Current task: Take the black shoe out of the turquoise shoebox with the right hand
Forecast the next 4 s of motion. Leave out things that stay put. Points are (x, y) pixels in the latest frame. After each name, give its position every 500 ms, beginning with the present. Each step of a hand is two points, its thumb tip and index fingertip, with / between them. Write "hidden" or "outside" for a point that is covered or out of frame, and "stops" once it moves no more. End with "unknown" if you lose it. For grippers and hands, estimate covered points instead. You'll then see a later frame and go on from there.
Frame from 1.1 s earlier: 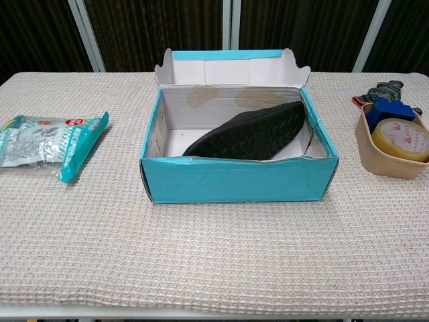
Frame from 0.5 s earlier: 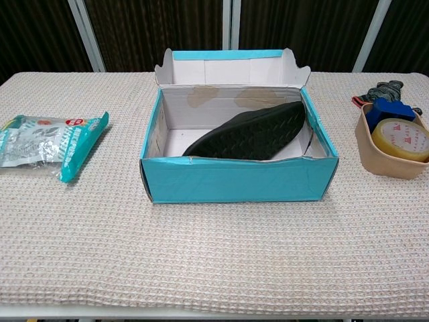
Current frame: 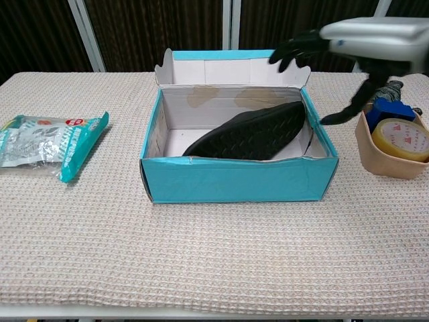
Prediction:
black shoe: (249, 135) (247, 135) (219, 131) (210, 93) (295, 44) (345, 123) (338, 151) (333, 170) (333, 169)
turquoise shoebox: (237, 132) (237, 132) (234, 132) (213, 133) stops
five-fingered robot hand: (321, 122)/(280, 71) (236, 154)/(182, 117) (206, 142)/(180, 114) (192, 96)/(167, 66) (270, 48)/(258, 8) (342, 129)/(318, 102) (353, 148)/(315, 126) (362, 150)/(288, 115) outside

